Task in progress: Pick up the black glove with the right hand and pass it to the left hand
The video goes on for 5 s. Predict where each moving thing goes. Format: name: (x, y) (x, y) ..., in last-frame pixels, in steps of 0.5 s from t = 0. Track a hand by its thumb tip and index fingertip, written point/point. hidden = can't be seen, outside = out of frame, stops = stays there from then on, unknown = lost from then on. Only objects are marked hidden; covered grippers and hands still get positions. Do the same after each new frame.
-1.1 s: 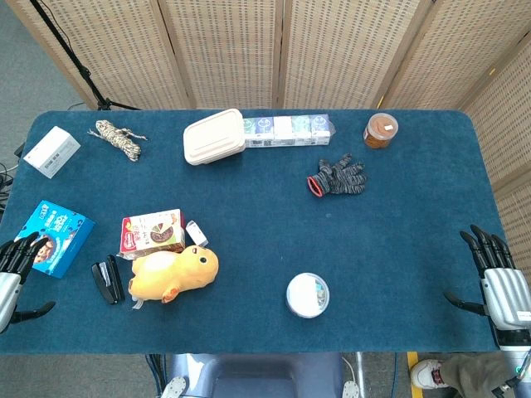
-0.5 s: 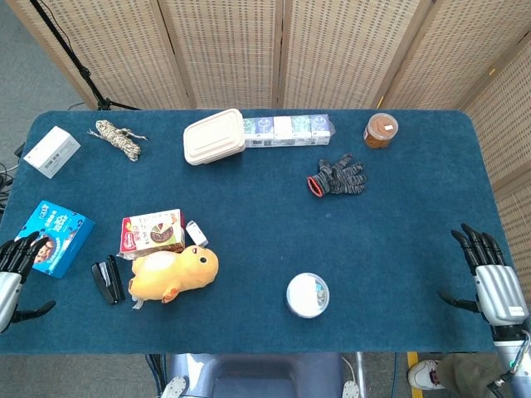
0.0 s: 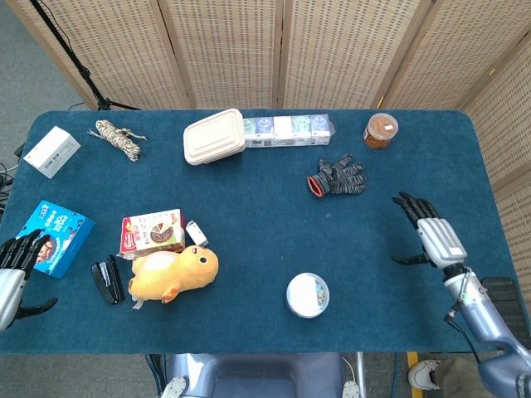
black knit glove with red cuff: (338, 177) (338, 177) (338, 177) (338, 177) (336, 177) (335, 178) (330, 179) (310, 184) (296, 188) (293, 188) (285, 198)
left robot hand: (57, 299)/(50, 235) (53, 291)/(43, 228) (53, 287)/(41, 225) (51, 286)/(38, 223) (48, 284)/(33, 222) (50, 284)/(35, 222) (58, 285)/(47, 223) (109, 280)/(129, 220) (148, 275)/(179, 222) (185, 269)/(221, 221) (203, 265)/(239, 216)
right robot hand: (391, 258)/(392, 198) (359, 231)/(359, 177) (345, 211)/(344, 162) (330, 201)/(331, 155) (333, 201)/(331, 161) (334, 194)/(332, 165) (331, 192)/(327, 165) (313, 197)/(306, 170) (299, 200)/(293, 173) (296, 201)/(293, 176) (289, 211)/(285, 185)

